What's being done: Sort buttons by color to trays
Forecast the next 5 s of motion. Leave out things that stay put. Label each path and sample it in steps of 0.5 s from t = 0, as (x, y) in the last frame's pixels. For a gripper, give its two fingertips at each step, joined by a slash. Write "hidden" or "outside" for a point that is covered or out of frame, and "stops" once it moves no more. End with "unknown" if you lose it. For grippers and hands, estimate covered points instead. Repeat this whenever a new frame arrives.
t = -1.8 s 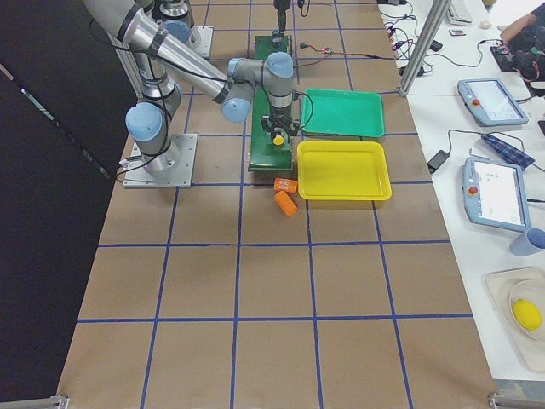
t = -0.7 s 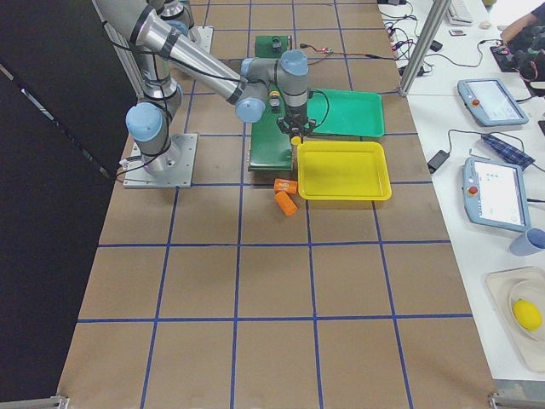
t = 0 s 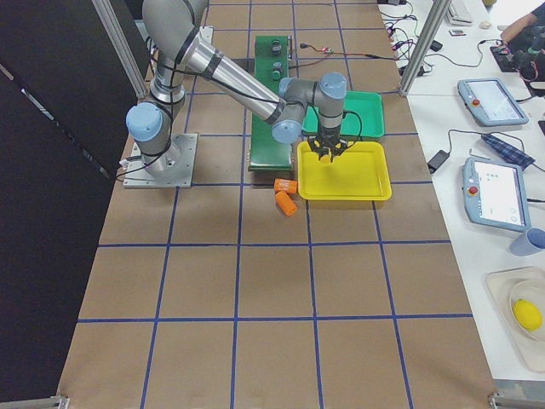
yellow push button: (325, 154) (323, 160) (320, 166) (318, 170) stops
yellow push button: hidden hidden hidden (274, 115) (275, 120) (275, 124) (276, 125) (278, 125) (282, 130) (292, 140) (303, 151)
robot's right gripper: (321, 160)/(331, 162) (313, 155)/(329, 158) (291, 140)/(307, 143) (269, 132)/(290, 135) (271, 130)/(294, 132) (270, 132)/(293, 133) (266, 133)/(286, 135) (272, 135)/(282, 135) (282, 132)/(292, 132) (304, 142)/(314, 142) (307, 149)/(321, 150)

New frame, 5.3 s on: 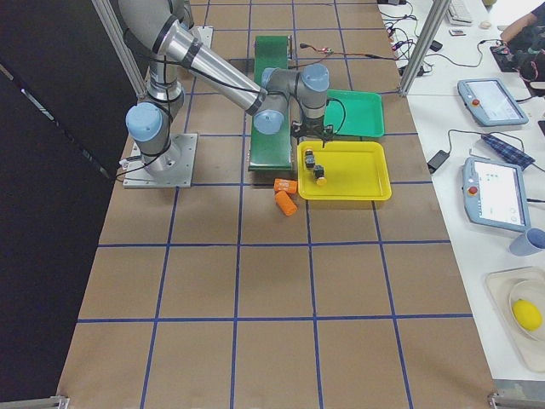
green push button: hidden (277, 105) hidden hidden (277, 121) (277, 123) (277, 126) (277, 128) (277, 130) (277, 131) (308, 117)
robot's right gripper: (300, 144)/(322, 147) (283, 137)/(305, 142) (268, 134)/(290, 138) (265, 133)/(287, 136) (265, 133)/(287, 135) (265, 133)/(287, 135) (265, 132)/(287, 135) (265, 132)/(287, 135) (267, 133)/(286, 136) (273, 135)/(281, 136) (291, 123)/(299, 123)

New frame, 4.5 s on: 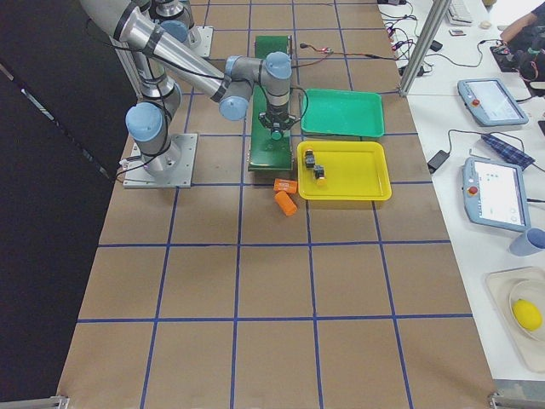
green push button: (277, 131) (308, 116) (337, 104) (344, 109) (352, 115) (359, 120) stops
green push button: hidden hidden (277, 109) (277, 112) (277, 116) (277, 120) (277, 123) (279, 124) (293, 112) (307, 100) (323, 99)
robot's right gripper: (273, 135)/(281, 136) (291, 123)/(299, 123) (334, 108)/(343, 107) (341, 103)/(354, 101) (325, 106)/(347, 104) (293, 121)/(315, 121) (262, 131)/(284, 133) (262, 130)/(283, 131) (267, 130)/(280, 130) (285, 118)/(294, 117) (325, 89)/(335, 86)

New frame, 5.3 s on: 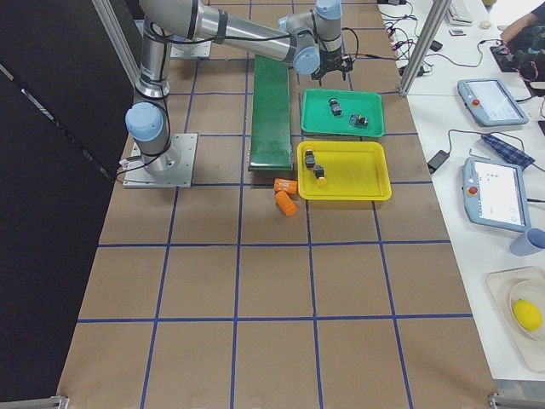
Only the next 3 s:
robot's right gripper: (322, 86)/(342, 82) (309, 71)/(333, 68) (277, 47)/(303, 46) (273, 47)/(299, 49) (275, 38)/(294, 49) (277, 30)/(280, 46) (278, 34)/(277, 50)

